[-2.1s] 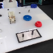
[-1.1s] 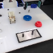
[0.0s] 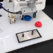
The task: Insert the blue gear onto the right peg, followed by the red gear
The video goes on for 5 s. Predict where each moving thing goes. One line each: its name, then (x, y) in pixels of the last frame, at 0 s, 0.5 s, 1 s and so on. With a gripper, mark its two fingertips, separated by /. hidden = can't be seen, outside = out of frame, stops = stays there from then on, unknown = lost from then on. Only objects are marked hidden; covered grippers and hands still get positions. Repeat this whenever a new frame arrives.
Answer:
blue gear: (27, 18) (27, 18) (28, 18) (30, 16) (32, 16) (33, 18) (35, 22) (34, 28) (33, 29) (33, 28) (33, 29)
gripper: (18, 23)/(29, 20) (18, 23)/(30, 20) (20, 22)/(28, 20) (20, 21)/(29, 18) (21, 21)/(31, 19) (21, 23)/(32, 21) (22, 29)/(34, 26) (22, 36)/(34, 33) (21, 38)/(33, 35) (21, 35)/(33, 32) (20, 37)/(32, 34)

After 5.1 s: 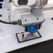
gripper: (20, 37)/(32, 34) (19, 37)/(31, 34) (19, 38)/(31, 35) (19, 37)/(32, 34) (19, 38)/(31, 35) (19, 38)/(31, 35) (20, 38)/(32, 35) (20, 38)/(32, 35) (20, 38)/(32, 35) (20, 38)/(33, 35) (20, 39)/(32, 35)

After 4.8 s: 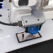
blue gear: (33, 30) (33, 29) (33, 29) (33, 29) (33, 29) (33, 30) (33, 30) (33, 30) (34, 29) (34, 30) (34, 31)
gripper: (20, 39)/(32, 35) (20, 38)/(32, 35) (20, 36)/(32, 33) (20, 38)/(32, 35) (20, 37)/(32, 34) (20, 38)/(32, 35) (20, 38)/(32, 35) (20, 39)/(33, 35) (21, 38)/(33, 34) (21, 38)/(33, 35) (21, 40)/(33, 37)

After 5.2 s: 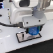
blue gear: (34, 31) (34, 30) (34, 30) (34, 30) (35, 30) (35, 30) (34, 29) (34, 29) (34, 29) (34, 30) (33, 32)
gripper: (21, 40)/(33, 36) (21, 39)/(34, 35) (21, 40)/(33, 36) (22, 39)/(34, 35) (22, 39)/(34, 36) (22, 37)/(34, 33) (22, 38)/(34, 34) (22, 39)/(34, 36) (21, 38)/(33, 34) (21, 38)/(33, 35) (21, 41)/(33, 38)

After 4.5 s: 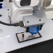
blue gear: (34, 30) (33, 32) (33, 33) stops
red gear: (38, 24) (38, 24) (38, 24) (38, 24) (38, 24) (38, 24) (39, 24) (39, 24) (39, 24) (41, 23) (43, 21)
gripper: (21, 38)/(33, 35) (21, 41)/(33, 38) (22, 43)/(33, 40) (21, 39)/(36, 35) (23, 33)/(40, 28) (28, 27)/(43, 23) (30, 28)/(43, 24) (30, 32)/(43, 28) (31, 31)/(42, 28) (34, 30)/(40, 28) (36, 27)/(43, 25)

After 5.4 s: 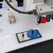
red gear: (43, 20) (41, 22) (39, 24) (37, 27) (36, 29) (35, 28) (34, 30) (34, 31) (33, 32) stops
gripper: (35, 26)/(43, 24) (32, 30)/(40, 27) (28, 35)/(37, 33) (26, 39)/(34, 37) (26, 38)/(34, 36) (25, 38)/(33, 36) (24, 39)/(33, 36) (23, 39)/(32, 37) (24, 42)/(32, 40) (24, 42)/(32, 40) (21, 41)/(37, 36)

